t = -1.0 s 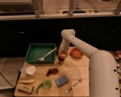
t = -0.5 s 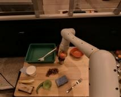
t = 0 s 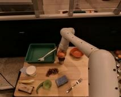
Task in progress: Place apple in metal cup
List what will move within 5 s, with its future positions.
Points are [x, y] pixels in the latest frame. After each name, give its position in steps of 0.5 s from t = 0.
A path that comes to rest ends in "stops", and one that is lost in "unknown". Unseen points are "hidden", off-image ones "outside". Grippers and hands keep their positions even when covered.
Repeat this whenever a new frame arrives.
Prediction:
orange-red apple: [61, 55] [61, 56] [61, 57] [61, 58] stops

